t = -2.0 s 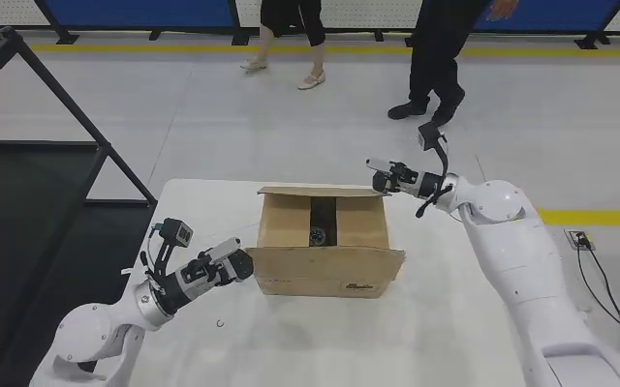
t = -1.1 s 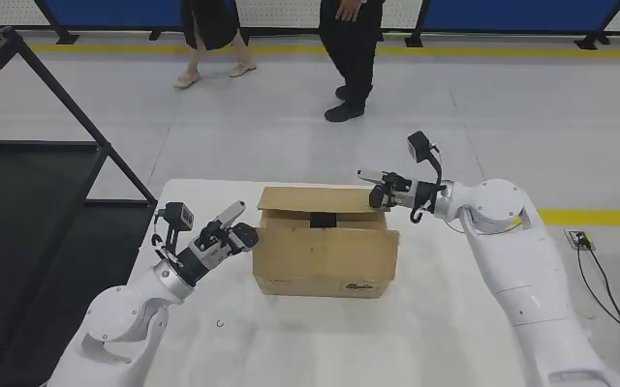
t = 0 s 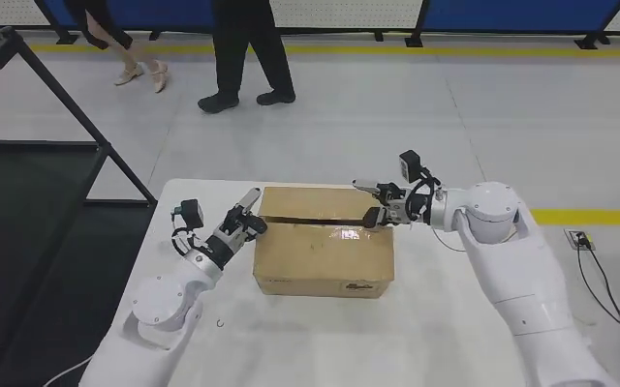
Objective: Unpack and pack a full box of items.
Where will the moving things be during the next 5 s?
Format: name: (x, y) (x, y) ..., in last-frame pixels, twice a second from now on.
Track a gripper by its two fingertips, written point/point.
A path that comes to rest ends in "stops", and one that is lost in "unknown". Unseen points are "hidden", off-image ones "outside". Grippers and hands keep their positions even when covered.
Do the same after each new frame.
clear tape strip: (231, 233) (231, 233) (231, 233) (231, 233) (230, 233) (227, 231) (225, 229) (219, 220) (219, 218) (222, 224) (220, 229)
robot's left gripper: (259, 221)/(256, 188) (244, 210)/(224, 175) (203, 236)/(170, 203) (206, 242)/(168, 207) (224, 260)/(207, 224) (237, 248)/(219, 211) (221, 230)/(191, 197) (202, 214)/(165, 183) (209, 211)/(178, 175) (213, 239)/(192, 198) (210, 230)/(184, 191)
robot's right gripper: (354, 179)/(366, 219) (357, 191)/(366, 224) (367, 194)/(371, 225) (364, 198)/(369, 227) stops

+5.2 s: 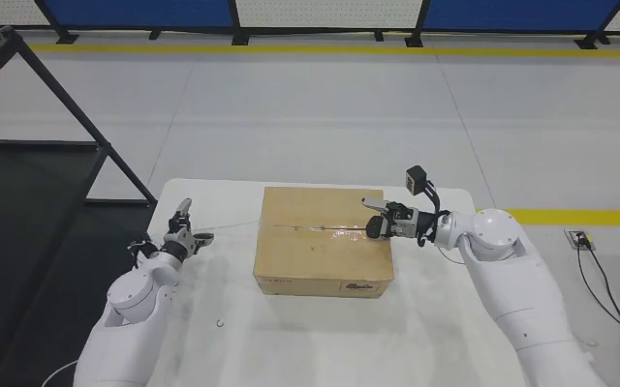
clear tape strip: (220, 230) (210, 223) (211, 206) (210, 205) (202, 207) (209, 213) (219, 220) (229, 227) stops
robot's left gripper: (207, 236)/(186, 197) (184, 220)/(149, 183) (186, 187)/(143, 150) (173, 186)/(132, 153) (152, 194)/(106, 165) (130, 209)/(87, 180) (120, 234)/(75, 204) (183, 246)/(158, 215) (230, 266)/(213, 227) (243, 256)/(224, 216) (256, 249)/(234, 210)

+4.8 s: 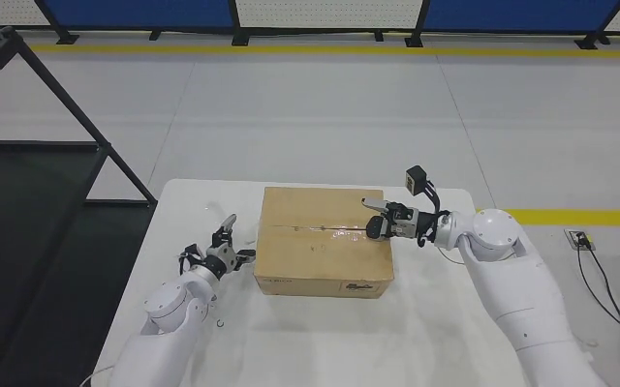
clear tape strip: (231, 225) (226, 225) (222, 224) (219, 223) (220, 231) (223, 235) (222, 231) (216, 226) (217, 225) (223, 227) (222, 218)
robot's left gripper: (252, 253)/(231, 213) (246, 237)/(220, 202) (222, 228)/(193, 196) (199, 225)/(170, 195) (188, 251)/(165, 221) (226, 264)/(211, 230) (226, 235)/(198, 203) (194, 224)/(154, 197) (200, 224)/(164, 192) (219, 231)/(193, 194) (207, 207)/(171, 174)

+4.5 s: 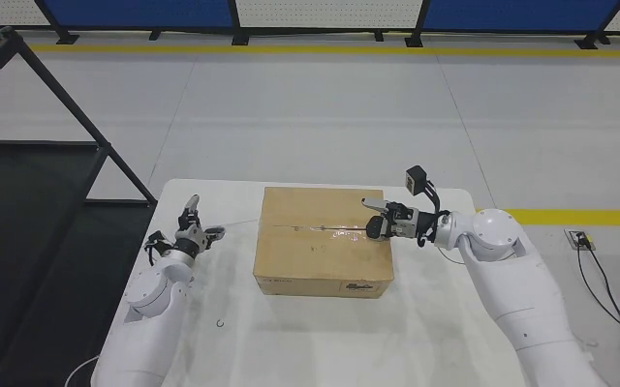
clear tape strip: (223, 227) (222, 218) (222, 208) (230, 201) (238, 193) (258, 193) (271, 198) (283, 206) (295, 213) (307, 218) (315, 223)
robot's left gripper: (219, 231)/(193, 194) (207, 207)/(171, 174) (204, 191)/(159, 163) (204, 179)/(156, 153) (219, 173)/(176, 147) (257, 175)/(231, 150) (281, 179)/(268, 155) (301, 186)/(302, 165) (326, 191)/(340, 175) (343, 191)/(364, 177) (357, 188)/(383, 175)
robot's right gripper: (364, 198)/(369, 227) (364, 198)/(369, 227) (364, 198)/(369, 227) (364, 198)/(369, 227) (364, 198)/(369, 227) (366, 195)/(370, 225) (371, 192)/(374, 225) (373, 192)/(376, 225) (376, 192)/(378, 225) (380, 194)/(380, 226) (383, 194)/(383, 227)

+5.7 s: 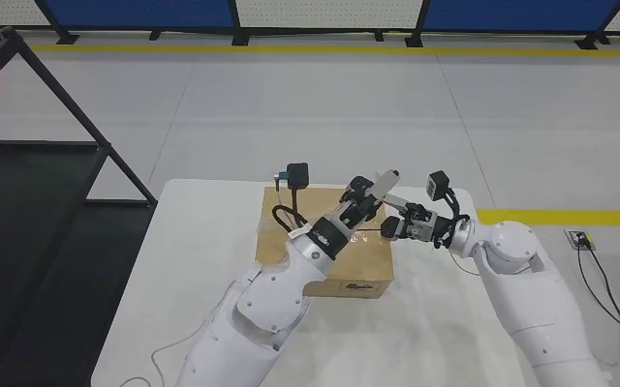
robot's left gripper: (367, 184)/(396, 173) (351, 171)/(366, 159) (214, 180)/(172, 151) (196, 219)/(157, 186) (223, 224)/(201, 189) (229, 232)/(204, 197) (225, 232)/(197, 197) (228, 233)/(200, 197) (224, 230)/(193, 194) (224, 228)/(191, 191) (222, 227)/(189, 191)
robot's right gripper: (384, 194)/(384, 227) (383, 194)/(383, 226) (390, 193)/(389, 224) (393, 196)/(392, 224) (397, 208)/(394, 224) (386, 226)/(392, 221) (362, 261)/(400, 225) (365, 268)/(418, 225) (368, 248)/(401, 220) (367, 252)/(398, 224) (367, 250)/(394, 224)

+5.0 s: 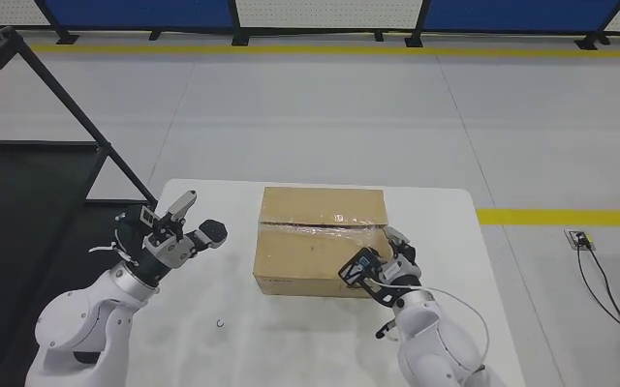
robot's left gripper: (222, 227)/(189, 191) (221, 227)/(187, 190) (220, 228)/(185, 192) (220, 229)/(186, 193) (217, 230)/(182, 195) (215, 231)/(177, 196) (213, 232)/(175, 197) (214, 231)/(177, 196) (231, 229)/(205, 192) (238, 230)/(215, 193) (232, 226)/(206, 188)
robot's right gripper: (367, 250)/(394, 224) (367, 244)/(390, 223) (369, 238)/(388, 223) (362, 247)/(380, 229) (367, 243)/(387, 225) (365, 239)/(387, 224) (371, 230)/(395, 219) (393, 225)/(393, 224) (380, 217)/(381, 217) (361, 207)/(361, 207) (355, 202)/(356, 202)

